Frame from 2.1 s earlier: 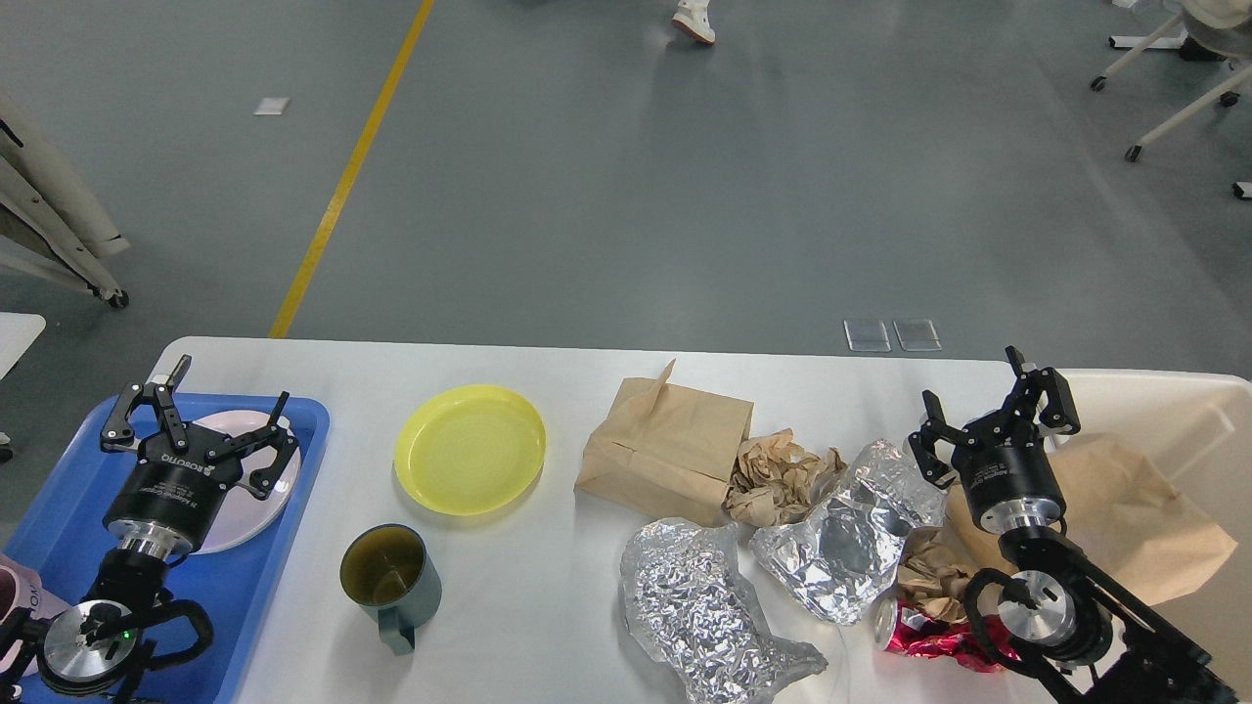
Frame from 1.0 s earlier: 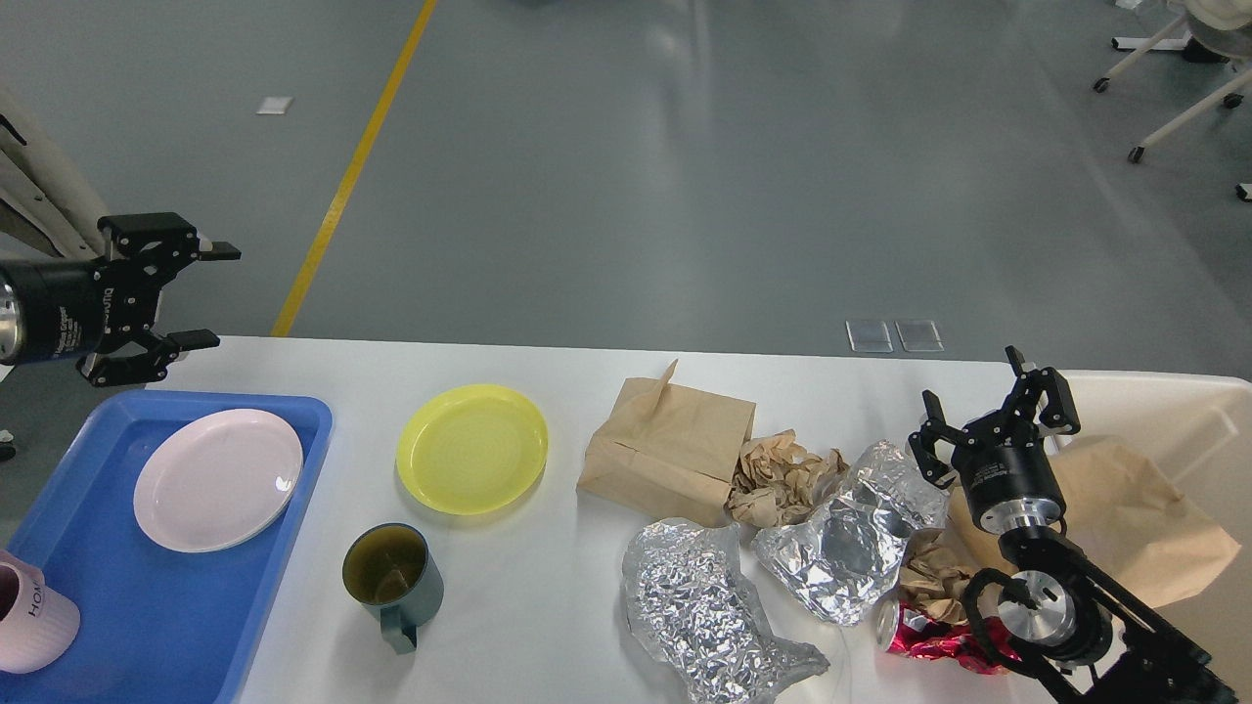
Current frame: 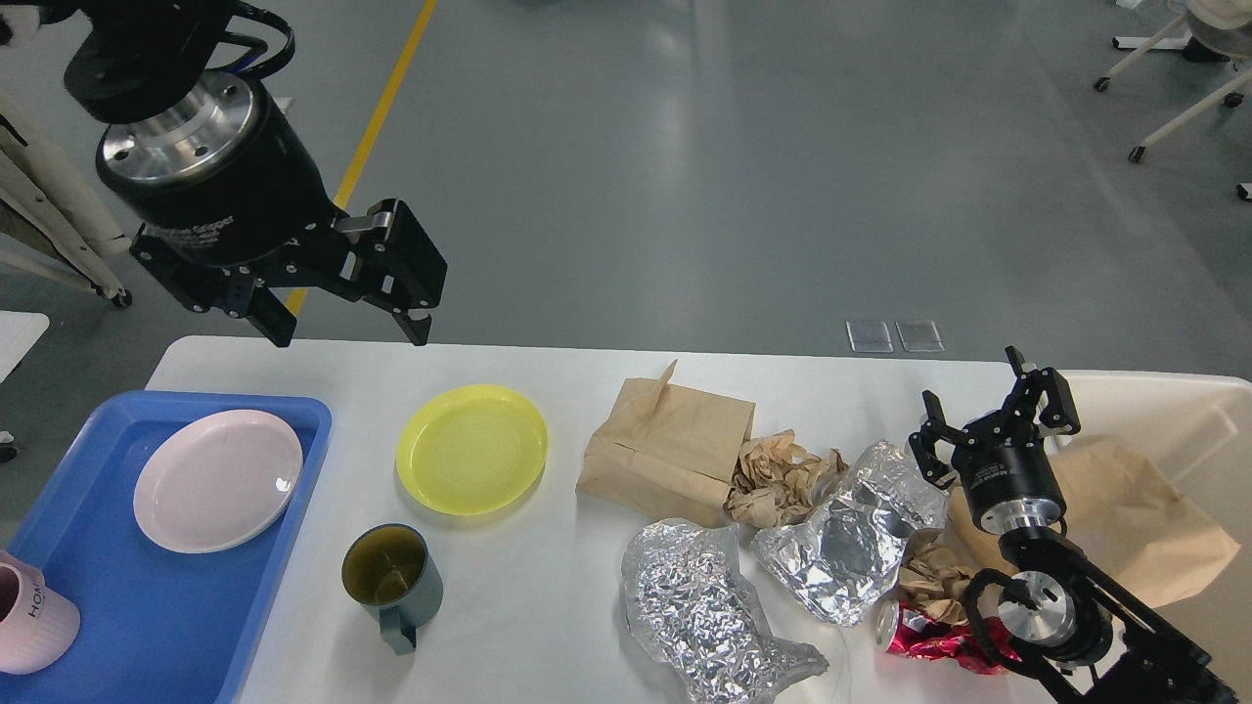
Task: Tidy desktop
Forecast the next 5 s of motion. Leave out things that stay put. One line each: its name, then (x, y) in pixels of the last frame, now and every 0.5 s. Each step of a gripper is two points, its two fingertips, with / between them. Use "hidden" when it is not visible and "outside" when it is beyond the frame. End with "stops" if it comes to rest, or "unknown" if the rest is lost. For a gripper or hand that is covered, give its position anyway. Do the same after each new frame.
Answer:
dark teal mug: (391, 583) (391, 583) (391, 583) (391, 583) (391, 583) (378, 569) (335, 527) (292, 485) (253, 464) (137, 558) (127, 605)
robot's left gripper: (419, 326)/(303, 324) (344, 390)/(221, 402) (379, 495)/(290, 518) (391, 556)/(311, 578) (370, 576)/(319, 591) (354, 596)/(354, 596) (349, 582)/(349, 582) (254, 512)/(254, 512) (188, 470)/(188, 470) (96, 566)/(96, 566) (84, 613)/(82, 613)

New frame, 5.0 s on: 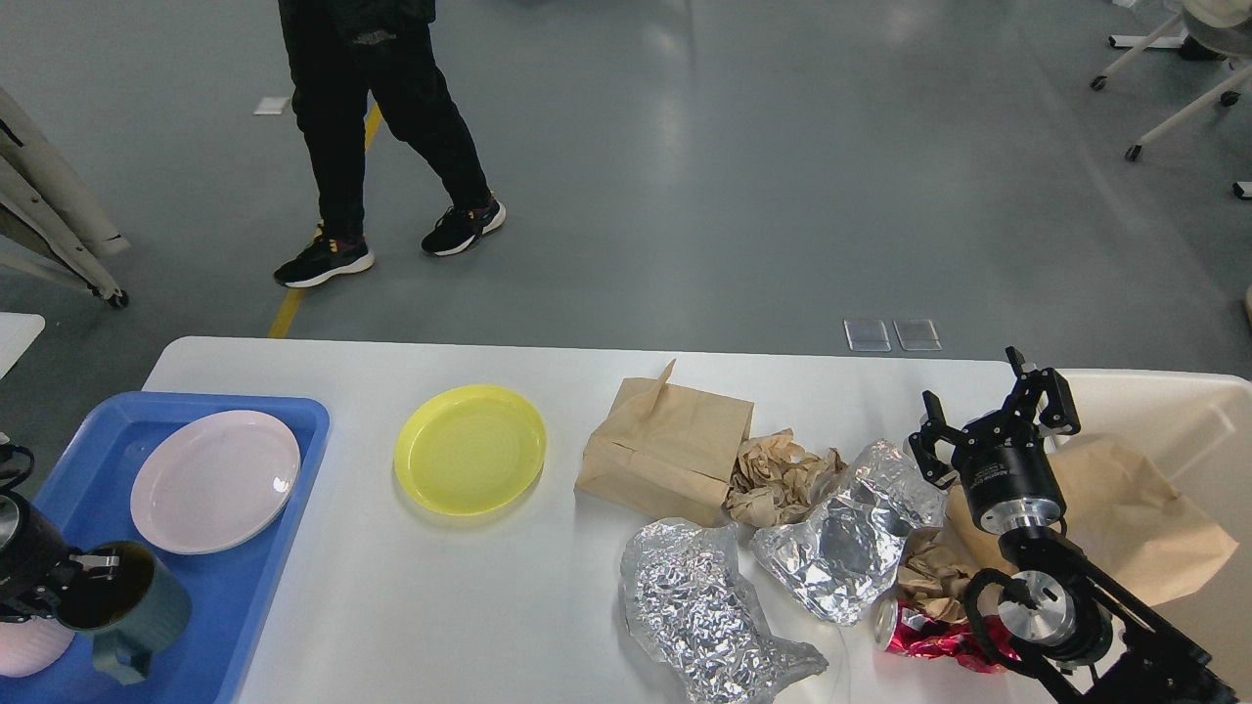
dark teal mug: (127, 606) (150, 601) (164, 598) stops
robot's left gripper: (84, 613)/(82, 613) (149, 586)/(62, 614) (114, 581)/(15, 616) (243, 418)/(135, 441) (395, 388)/(274, 385) (390, 406)/(298, 428) (403, 457)/(341, 505) (433, 455)/(384, 508) (432, 471)/(404, 509) (435, 499)/(421, 522) (438, 517)/(437, 518)

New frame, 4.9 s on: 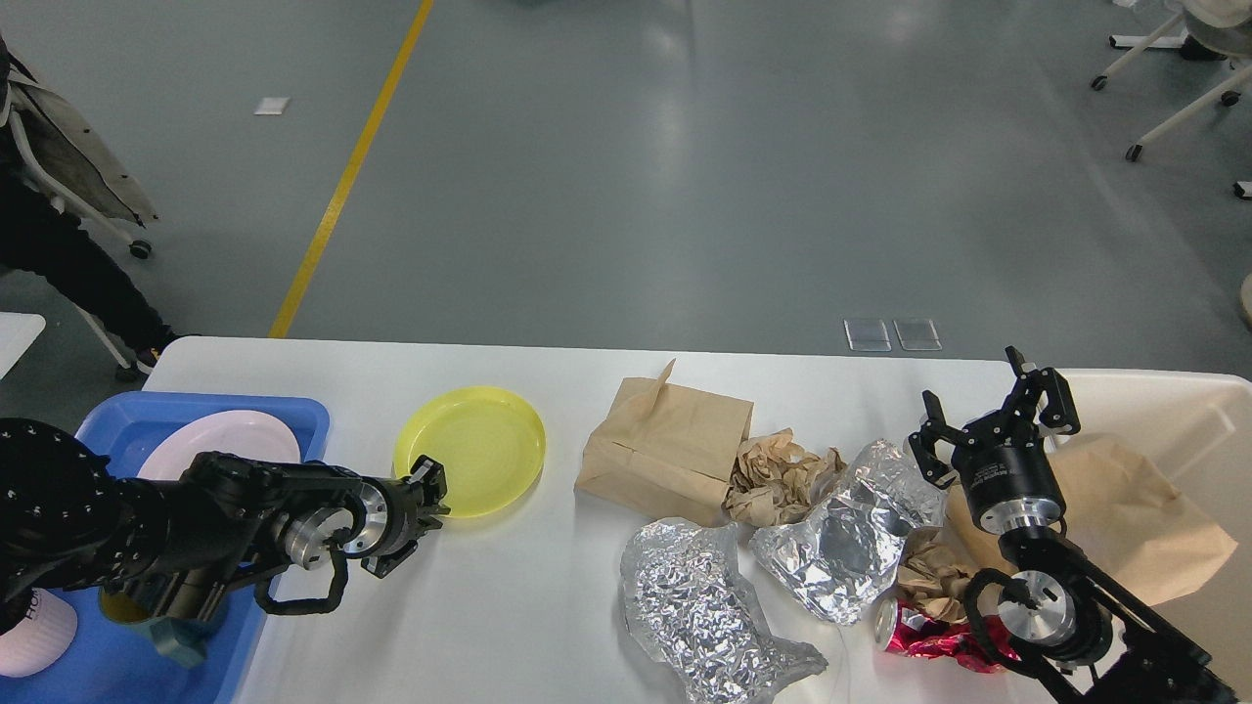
yellow plate: (472, 452) (479, 456) (446, 418) (390, 345) (383, 337) (265, 353) (172, 426) (191, 464) stops
robot's left gripper: (436, 511)/(431, 519) (437, 519)/(437, 519) (385, 493)/(385, 493) (309, 410)/(309, 410) (321, 413)/(321, 413) (181, 431)/(181, 431) (98, 491)/(98, 491) (127, 477)/(70, 541) (154, 392)/(106, 462) (150, 192)/(205, 270) (182, 230)/(268, 278)

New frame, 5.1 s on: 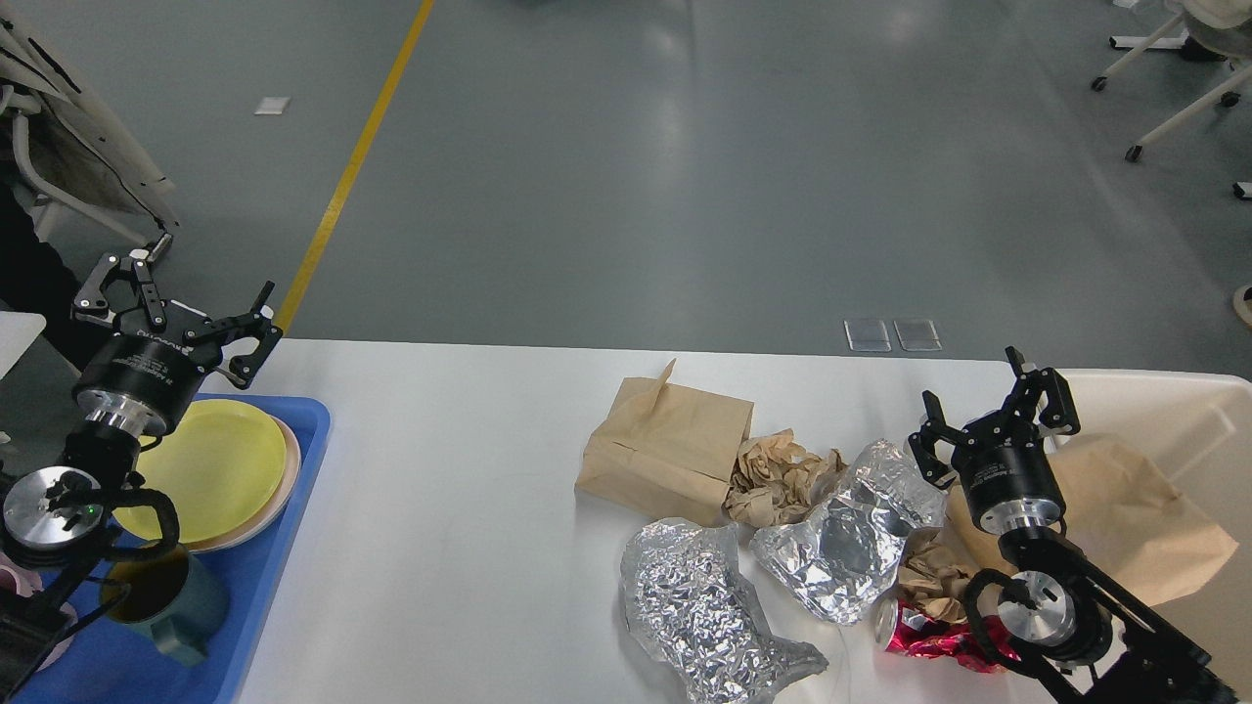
robot's left gripper: (185, 242)/(274, 287) (118, 280)/(215, 322) (107, 281)/(209, 317) (265, 338)/(350, 365) (283, 329)/(365, 359) (273, 334)/(356, 362) stops
robot's right gripper: (1009, 338)/(933, 378) (1009, 338)/(933, 379) (1009, 338)/(933, 378) (1009, 337)/(934, 378) (1009, 337)/(934, 378) (1009, 337)/(934, 378) (1009, 337)/(934, 378) (1009, 337)/(934, 378) (1093, 292)/(1007, 330) (1154, 304)/(1065, 344) (1095, 350)/(1017, 392)

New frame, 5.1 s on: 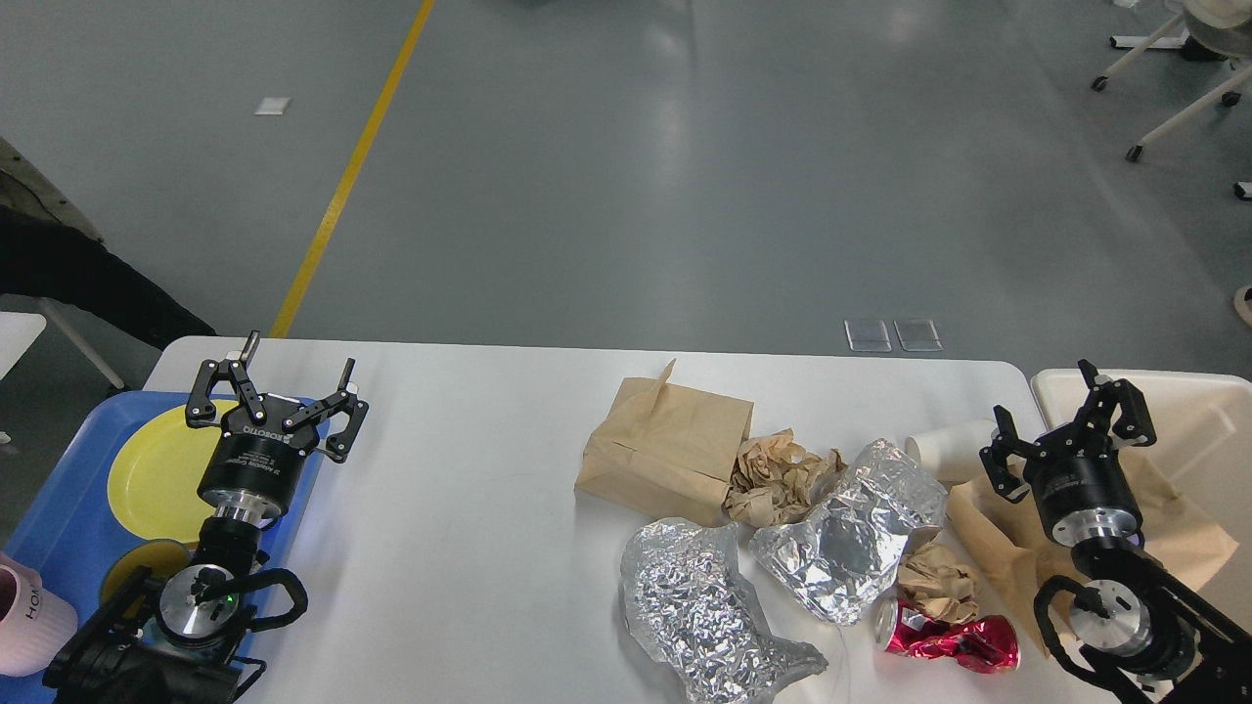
large brown paper bag: (1088, 538) (1088, 538) (1088, 538) (1088, 538) (1088, 538) (1088, 538) (1088, 538) (1088, 538) (1071, 545) (1051, 570) (1092, 587)
crushed red can: (949, 638) (949, 638) (949, 638) (949, 638) (949, 638) (949, 638) (949, 638) (949, 638) (932, 644) (900, 658) (900, 659)
robot's right gripper: (1084, 350)/(1007, 393) (1003, 349)/(933, 395) (1003, 288)/(938, 342) (903, 246)/(923, 310) (838, 302)/(915, 332) (990, 428)/(1118, 424) (1113, 423)/(1241, 451) (1123, 456)/(1214, 482) (1065, 488)/(1145, 505) (1024, 555)/(1055, 556) (1104, 587)/(1104, 587)

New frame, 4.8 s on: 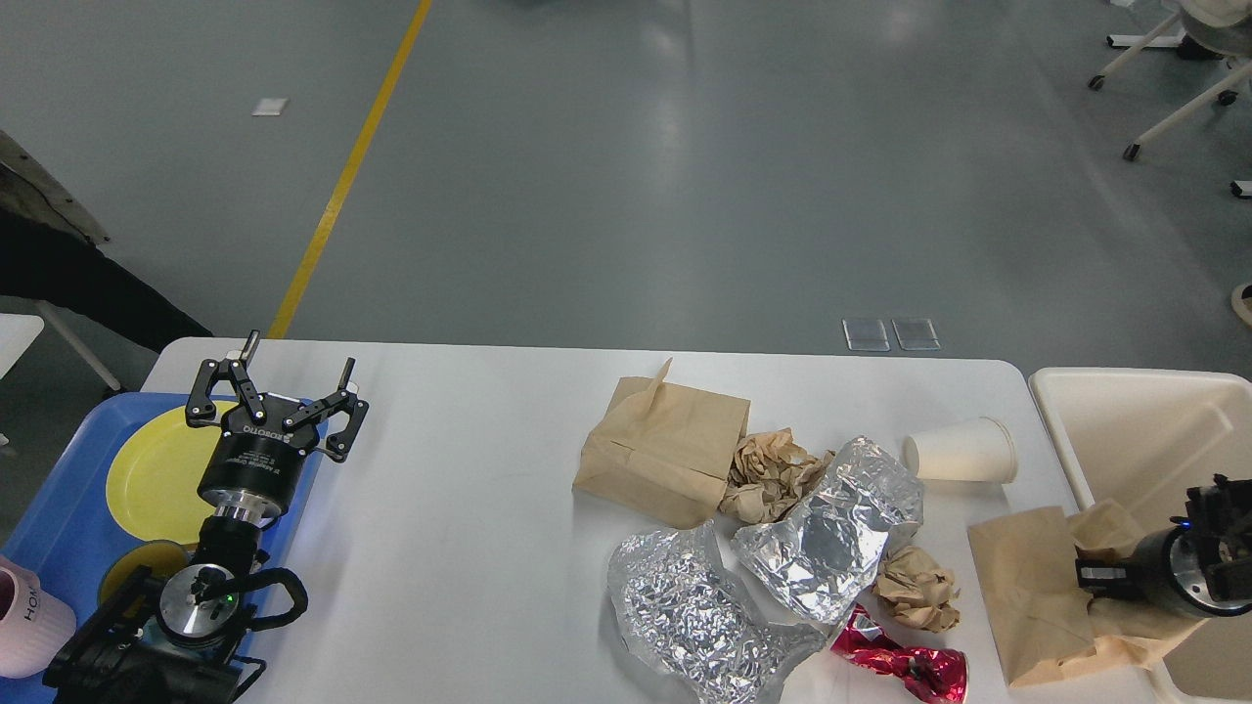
large brown paper bag: (1080, 593) (1121, 543) (1164, 479) (1213, 445) (1228, 531) (1209, 588) (1196, 610) (1191, 612) (1184, 616) (1168, 624) (1168, 624)
robot's right gripper: (1090, 583)/(1090, 583) (1106, 580)/(1106, 580) (1180, 472)/(1180, 472) outside outside outside (1222, 624)/(1222, 624) (1179, 632)/(1214, 658) (1184, 593)/outside (1215, 569)/outside (1171, 427)/outside

